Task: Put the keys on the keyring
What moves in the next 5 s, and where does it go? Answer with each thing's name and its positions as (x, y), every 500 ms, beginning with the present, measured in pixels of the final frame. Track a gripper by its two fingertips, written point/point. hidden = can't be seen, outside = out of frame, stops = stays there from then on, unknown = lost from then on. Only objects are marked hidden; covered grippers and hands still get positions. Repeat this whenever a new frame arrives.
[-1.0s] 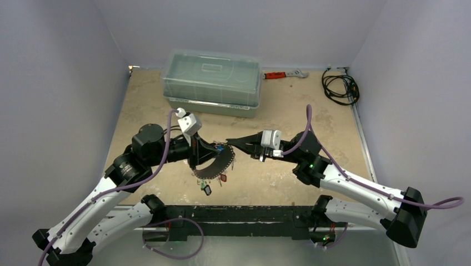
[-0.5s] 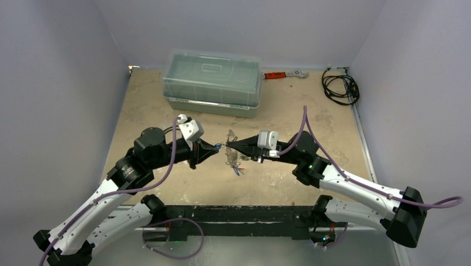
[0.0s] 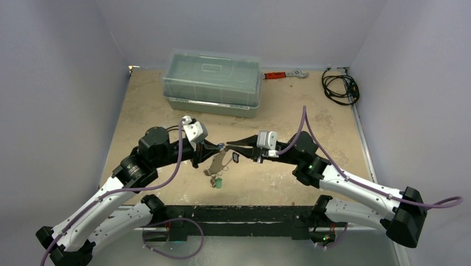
grey keyring plate with tagged keys: (218, 162) (223, 143) (240, 142) (285, 140) (265, 165) (253, 164) (247, 160) stops
key with blue tag: (221, 146) (219, 129) (242, 121) (269, 119) (242, 158) hidden hidden (216, 150) stops
robot's left gripper: (220, 147)/(220, 148) (216, 133)/(216, 134) (237, 124)/(237, 124) (279, 118)/(280, 119) (242, 161)/(243, 161) (232, 154)/(232, 155) (219, 144)/(225, 147) (188, 131)/(210, 129) (159, 114)/(186, 106) (143, 118)/(172, 113) (151, 115)/(178, 113)
robot's right gripper: (226, 145)/(226, 143) (226, 149)/(232, 129) (256, 127)/(273, 111) (300, 114)/(320, 108) (293, 115)/(313, 110) (285, 115)/(305, 110) (280, 116)/(300, 110) (276, 117)/(297, 110) (271, 118)/(293, 110) (256, 132)/(275, 130) (240, 147)/(258, 140)

